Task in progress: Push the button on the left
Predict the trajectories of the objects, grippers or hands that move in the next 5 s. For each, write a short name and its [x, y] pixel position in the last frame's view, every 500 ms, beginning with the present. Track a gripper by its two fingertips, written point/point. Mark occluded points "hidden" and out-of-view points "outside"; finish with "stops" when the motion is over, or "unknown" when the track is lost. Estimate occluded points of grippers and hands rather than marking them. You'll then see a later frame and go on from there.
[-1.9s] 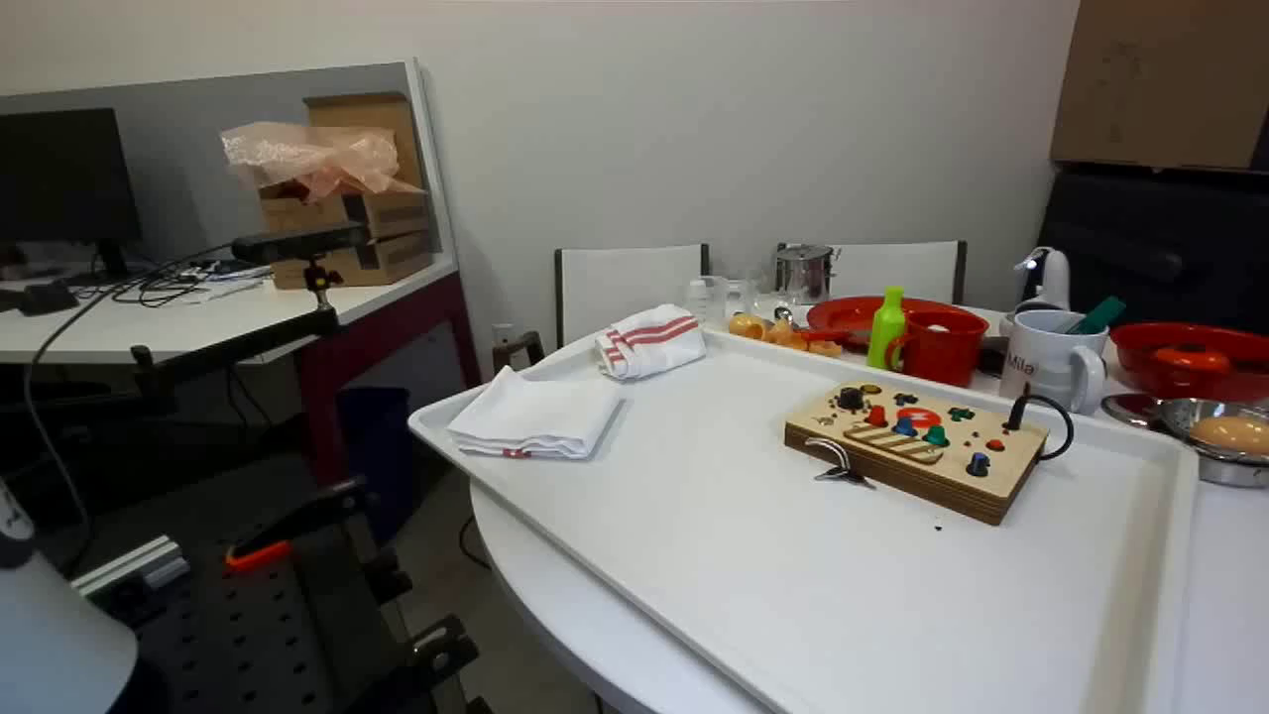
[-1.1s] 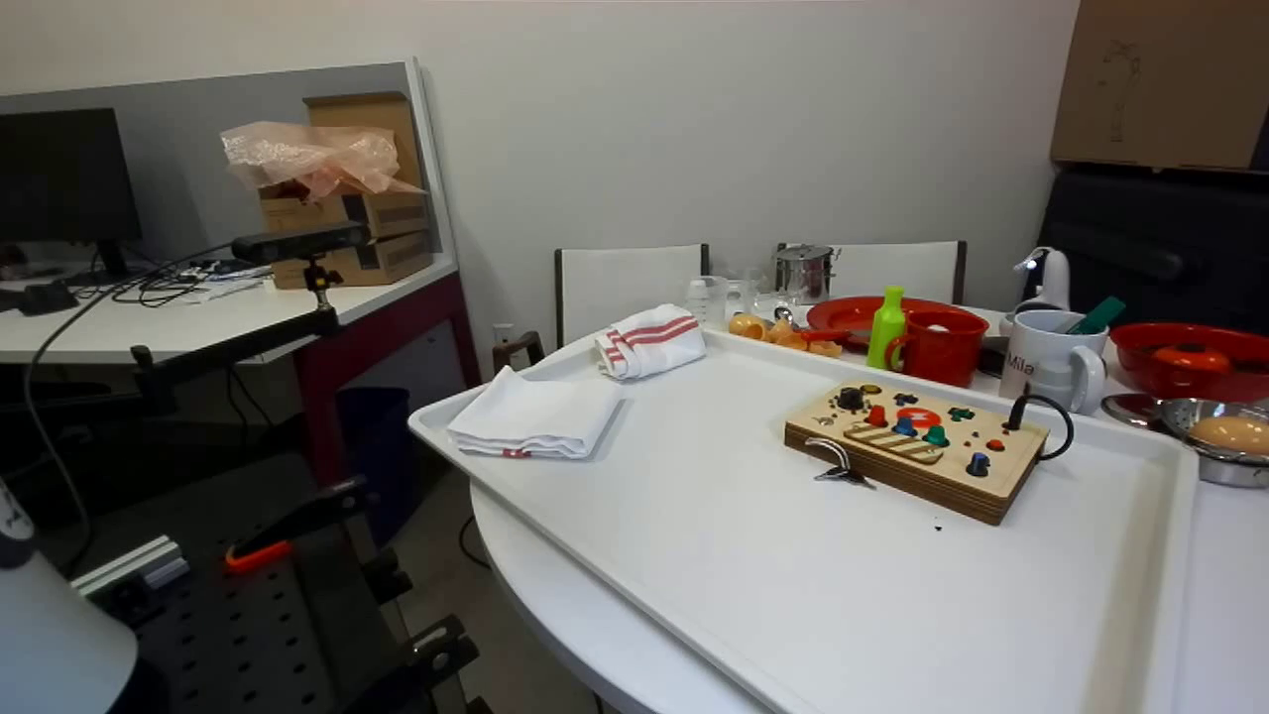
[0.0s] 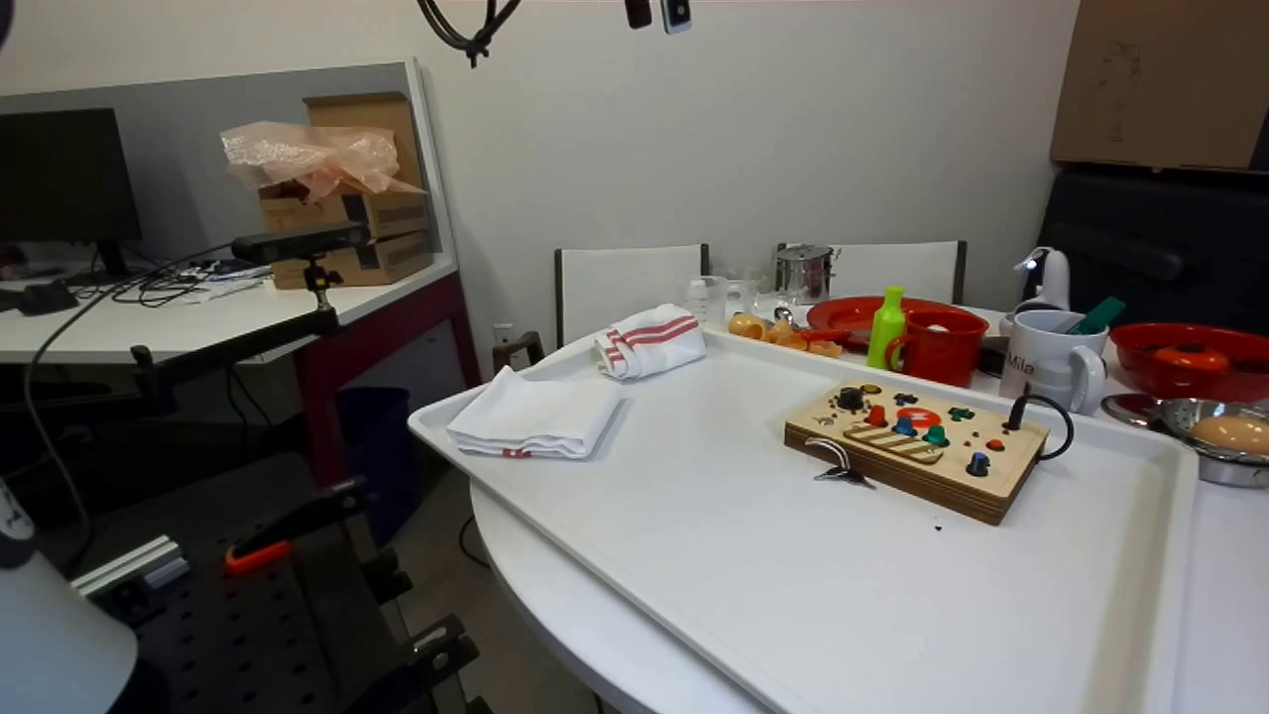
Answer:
gripper: [681, 32]/[646, 29] [659, 72]/[639, 68] [669, 137]/[683, 128] [758, 158]/[794, 140] [808, 161]/[852, 137] [806, 165]/[851, 142] [838, 205]/[882, 181] [878, 235]/[918, 213] [898, 260]/[912, 251] [907, 279]/[907, 279] [904, 304]/[904, 303]

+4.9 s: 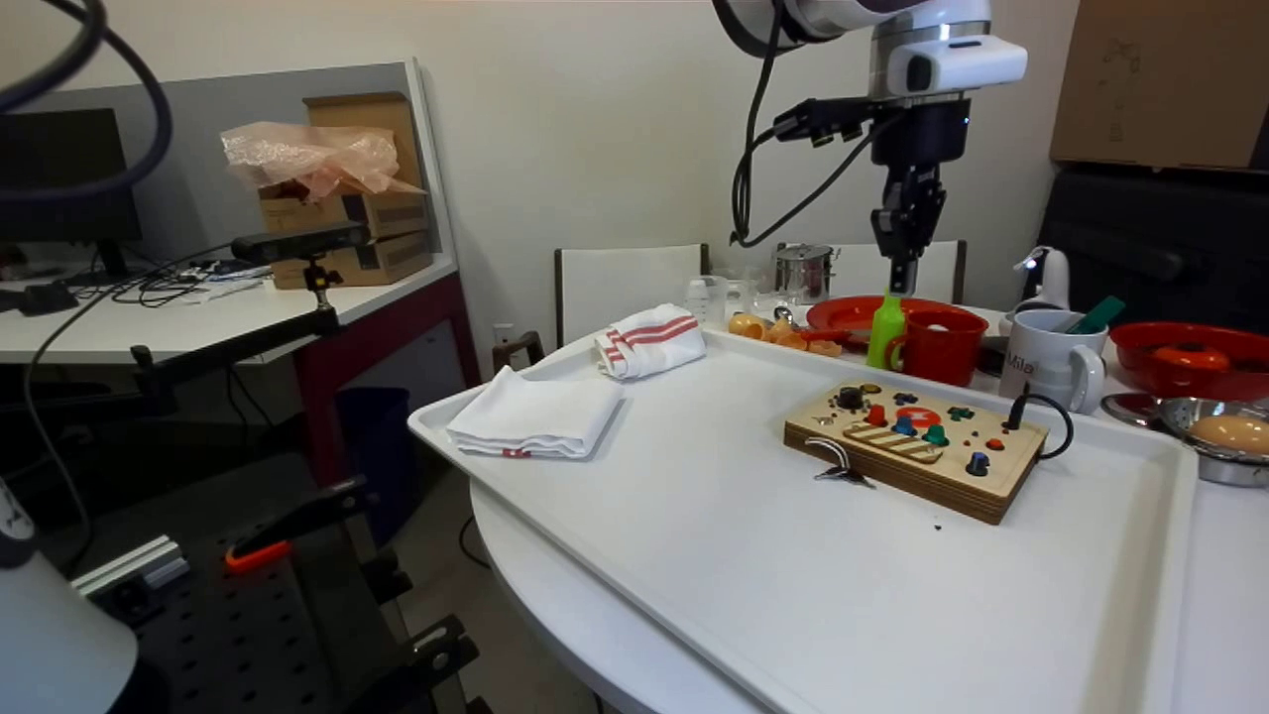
gripper: [903, 298]/[904, 297] [905, 321]/[906, 320] [910, 343]/[911, 343] [913, 361]/[913, 361] [914, 370]/[914, 370] [919, 369]/[919, 369] [911, 376]/[911, 375] [906, 380]/[906, 380] [904, 384]/[905, 383] stops

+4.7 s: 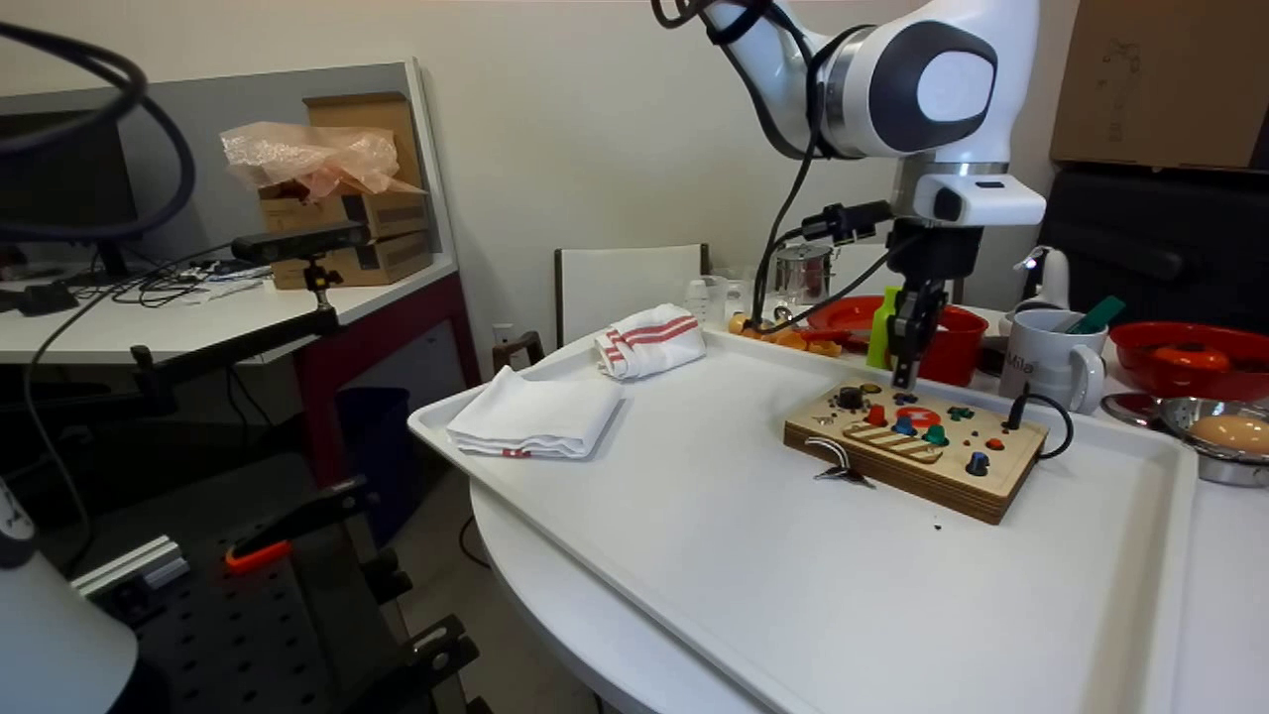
gripper: [903, 391]/[903, 391] [911, 392]/[911, 392] [921, 395]/[921, 395] [930, 386]/[930, 386] [937, 383]/[937, 382] [919, 363]/[919, 363] [900, 375]/[901, 375] [903, 383]/[903, 382] [913, 380]/[913, 380] [913, 385]/[913, 384] [911, 390]/[911, 390]

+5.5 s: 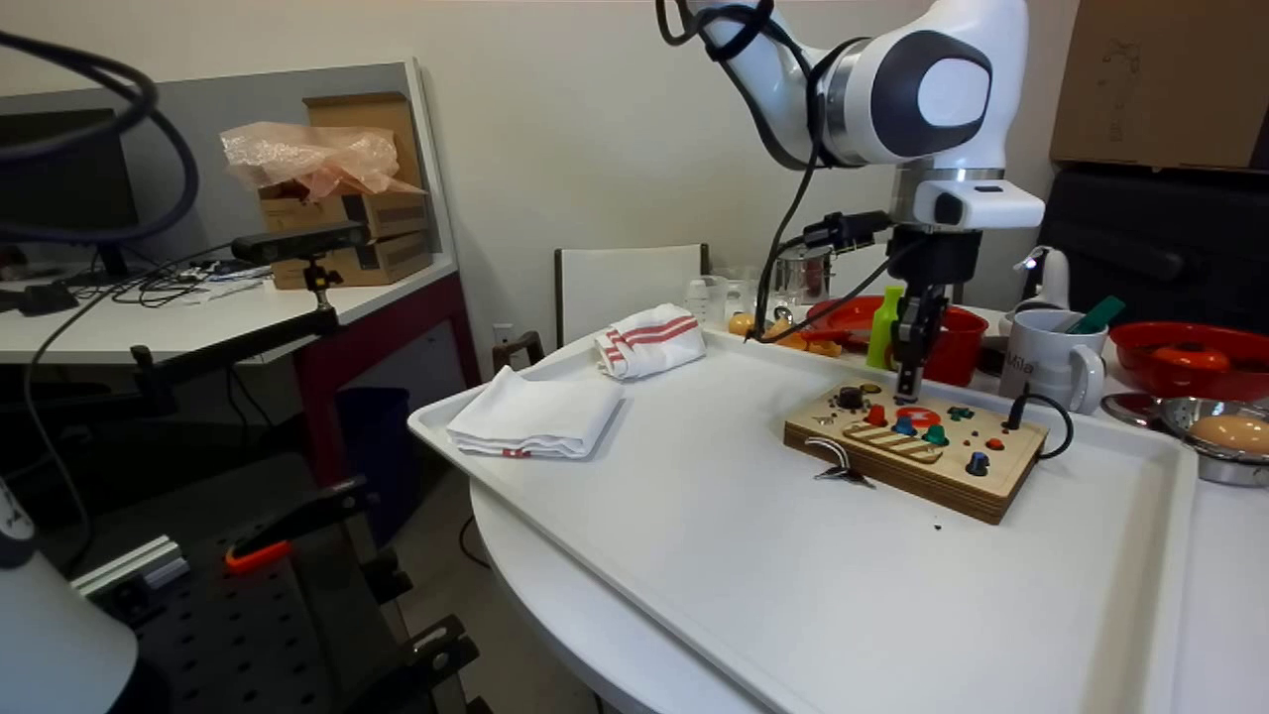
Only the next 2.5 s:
gripper: [908, 398]/[908, 398] [908, 399]/[908, 398] [920, 405]/[921, 405] [934, 408]/[934, 407] [948, 348]/[948, 348] [946, 245]/[955, 236]

